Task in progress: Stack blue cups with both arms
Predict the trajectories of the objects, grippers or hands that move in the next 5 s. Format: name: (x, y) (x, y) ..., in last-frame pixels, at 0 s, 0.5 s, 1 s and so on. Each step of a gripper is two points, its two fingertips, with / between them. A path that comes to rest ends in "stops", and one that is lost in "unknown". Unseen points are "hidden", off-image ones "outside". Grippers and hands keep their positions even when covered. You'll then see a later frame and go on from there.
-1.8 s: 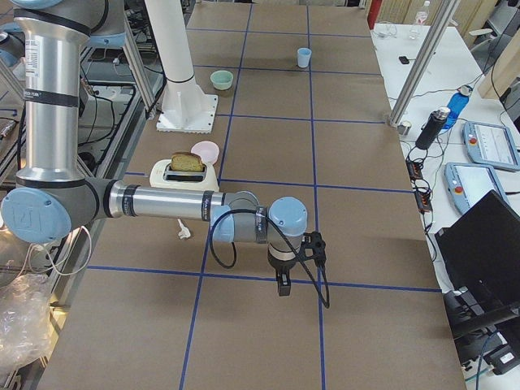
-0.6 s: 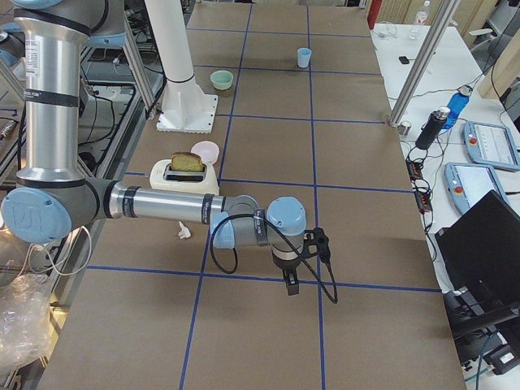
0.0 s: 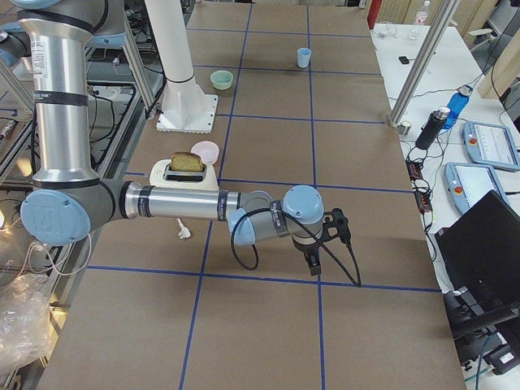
light blue cup: (304, 58) (304, 58) (304, 58) (304, 58) (304, 58) (304, 58) (305, 58) (301, 68) (298, 79) (293, 90) (285, 103)
robot's left gripper: outside outside outside (311, 11)/(309, 17) (311, 36)/(309, 43) (309, 45)/(307, 52) (308, 50)/(307, 51) (307, 48)/(307, 48) (306, 61)/(306, 62) (293, 89)/(292, 89) (285, 100)/(285, 100)
robot's right gripper: (305, 241)/(313, 269) (311, 228)/(321, 256) (324, 214)/(336, 240) (330, 214)/(341, 238) (329, 216)/(340, 239) (327, 216)/(339, 239) stops

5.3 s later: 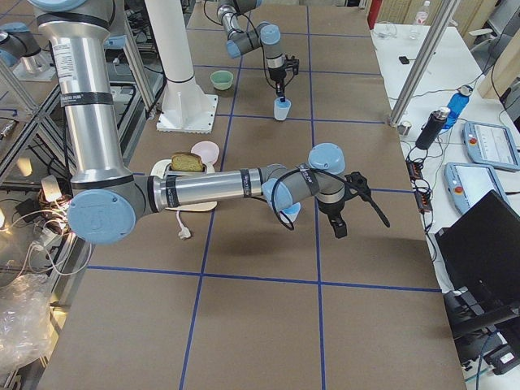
light blue cup: (289, 210) (289, 210) (289, 210) (289, 210) (289, 210) (289, 210) (289, 210) (289, 210) (292, 203) (301, 175) (311, 148)
robot's left gripper: (284, 101)/(284, 102) (283, 100)/(283, 103) (290, 79)/(288, 88) (312, 38)/(308, 48) outside/(307, 8) outside outside stops
robot's right gripper: (327, 212)/(339, 235) (328, 212)/(339, 235) (327, 210)/(339, 233) (325, 203)/(335, 226) (317, 193)/(326, 216) (308, 184)/(314, 206) (297, 195)/(303, 216) (293, 206)/(300, 226) (295, 213)/(298, 222) (296, 205)/(297, 205) (314, 161)/(314, 161)

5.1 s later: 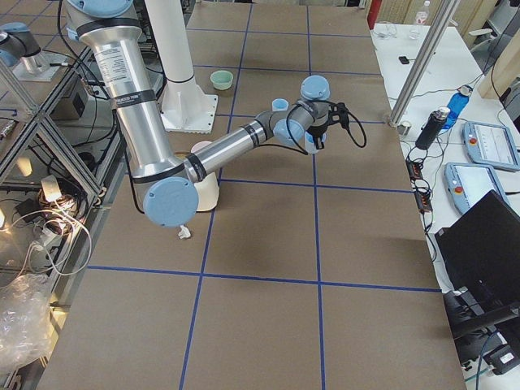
light blue cup: (314, 141) (298, 113) (287, 95) (283, 96) (279, 98) (280, 104) stops
robot's right gripper: (317, 146)/(317, 146) (304, 103)/(304, 103) (283, 96)/(283, 96) (278, 97)/(278, 98) (278, 98)/(278, 98) (280, 101)/(280, 101) (281, 102)/(280, 107) (298, 95)/(296, 107) (327, 115)/(330, 129) (341, 160)/(350, 179) (312, 223)/(319, 248)

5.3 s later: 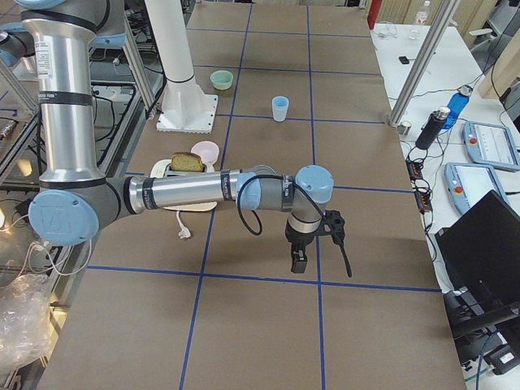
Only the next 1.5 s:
robot's right gripper: (293, 241)/(296, 269) (283, 249)/(285, 277) stops

